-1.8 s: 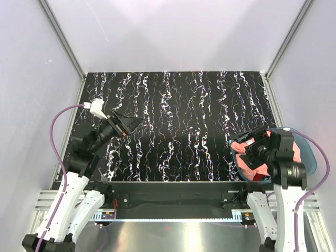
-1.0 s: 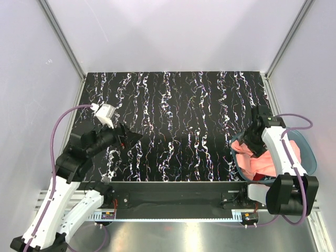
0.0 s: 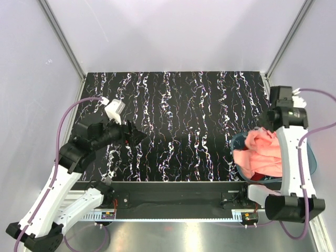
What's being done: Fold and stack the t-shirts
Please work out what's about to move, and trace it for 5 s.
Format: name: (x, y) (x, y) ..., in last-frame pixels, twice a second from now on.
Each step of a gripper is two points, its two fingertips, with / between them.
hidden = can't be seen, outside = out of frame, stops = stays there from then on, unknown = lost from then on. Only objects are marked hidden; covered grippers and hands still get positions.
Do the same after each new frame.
salmon pink t-shirt: (265, 154) (265, 155) (265, 157) (263, 156) (234, 149) (204, 142) (174, 135) (172, 134) (172, 134) (173, 134) (174, 127)
robot's left gripper: (134, 129)/(147, 134) (143, 135)/(152, 136) (140, 137)/(150, 139) (137, 133)/(148, 137) (132, 131)/(144, 134) (111, 132)/(127, 131) (143, 132)/(158, 130) (136, 136)/(152, 136) (143, 151)/(157, 153) (141, 152)/(154, 152) (145, 137)/(145, 137)
robot's right gripper: (262, 123)/(262, 123) (261, 100)/(274, 112) (243, 143)/(255, 156) (253, 138)/(253, 138) (247, 42)/(247, 42) (161, 110)/(169, 118) (184, 142)/(194, 142) (182, 142)/(191, 141) (188, 143)/(195, 142) (189, 144)/(195, 144) (196, 141)/(196, 141)

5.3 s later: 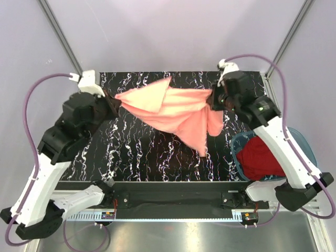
salmon pink t-shirt: (174, 109) (157, 96) (154, 125) (154, 144) (154, 143) (153, 134) (153, 128) (153, 128) (156, 127) (160, 126) (161, 125)
robot's left gripper: (121, 100)/(121, 100) (113, 51)/(113, 51) (103, 147)/(119, 141) (116, 144)/(131, 138) (139, 140)/(148, 135) (136, 126)/(142, 119) (139, 124)/(150, 118) (128, 138)/(139, 132) (126, 141)/(137, 135) (114, 149)/(125, 141) (117, 174)/(126, 164)
robot's right gripper: (208, 101)/(208, 101) (205, 71)/(205, 71) (184, 157)/(198, 155) (196, 146)/(207, 146) (202, 143)/(210, 145) (209, 122)/(211, 123) (206, 113)/(214, 116) (203, 120)/(207, 123) (204, 121)/(207, 124) (216, 119)/(216, 119) (214, 115)/(220, 118)

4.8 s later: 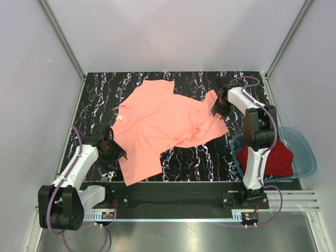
salmon pink t-shirt: (161, 125) (161, 125) (161, 125) (161, 125) (161, 126) (161, 126) (162, 128) (164, 129) (165, 129) (159, 116) (158, 116)
robot's left gripper: (116, 168)/(125, 159) (121, 168)/(127, 159) (121, 161)/(128, 154) (121, 159)/(128, 152) (120, 158)/(128, 152) (120, 158)/(128, 153) (123, 153)/(132, 147) (136, 134)/(145, 127) (141, 129)/(150, 121) (129, 119)/(135, 109) (139, 125)/(148, 116)
robot's right gripper: (215, 116)/(221, 119) (215, 115)/(219, 118) (214, 115)/(217, 117) (213, 116)/(216, 119) (213, 116)/(216, 118) (216, 119)/(216, 119) (220, 118)/(220, 118) (221, 132)/(221, 132) (216, 135)/(216, 135) (213, 111)/(214, 111) (217, 125)/(221, 126)

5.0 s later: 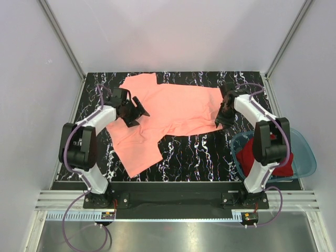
robot's left gripper: (139, 123)/(148, 115) (135, 123)/(147, 118) (129, 132)/(142, 126) (127, 124)/(139, 118) (126, 128)/(138, 122) (120, 130)/(132, 124) (118, 120)/(130, 115) (109, 120)/(119, 113) (103, 116)/(116, 109) (122, 146)/(134, 142) (130, 155)/(144, 153)
robot's right gripper: (217, 127)/(222, 129) (211, 114)/(222, 121) (214, 117)/(220, 125) (217, 125)/(217, 125) (219, 144)/(219, 144) (216, 149)/(226, 155) (212, 109)/(223, 114) (208, 101)/(219, 104) (206, 101)/(220, 102) (198, 110)/(210, 112) (195, 120)/(208, 121)

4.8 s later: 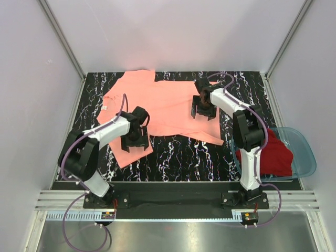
salmon pink t-shirt: (155, 112) (155, 114) (155, 121) (158, 123) (154, 122) (151, 120) stops
robot's left gripper: (129, 151)/(144, 149) (131, 164)/(144, 161) (125, 179)/(139, 175) (123, 136)/(138, 131) (115, 135)/(127, 129) (106, 127)/(119, 121) (87, 137)/(98, 129) (90, 149)/(96, 142) (93, 146)/(99, 140) (98, 145)/(104, 140) (98, 155)/(103, 148)
robot's right gripper: (195, 118)/(208, 119) (194, 116)/(206, 117) (196, 110)/(209, 111) (203, 111)/(217, 112) (206, 129)/(216, 129) (202, 136)/(212, 137) (202, 133)/(216, 134) (205, 133)/(215, 134) stops

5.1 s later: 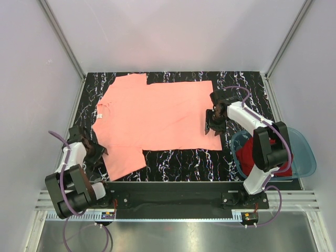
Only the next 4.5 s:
salmon pink t-shirt: (151, 120) (151, 120) (149, 121) (148, 122) (148, 122) (148, 123) (147, 125) (147, 123) (149, 116) (148, 112)
robot's left gripper: (102, 162)/(106, 154) (103, 159)/(105, 155) (101, 157)/(101, 157) (98, 158)/(98, 158) (98, 158)/(98, 158) (98, 158)/(98, 158) (95, 161)/(95, 161) (95, 147)/(95, 147) (95, 135)/(95, 135) (97, 124)/(97, 124)
robot's right gripper: (206, 134)/(215, 135) (208, 135)/(216, 136) (209, 136)/(218, 138) (212, 142)/(218, 144) (214, 152)/(220, 154) (215, 153)/(218, 153) (218, 154)/(218, 154) (216, 145)/(216, 145) (216, 134)/(216, 134) (213, 127)/(213, 127)

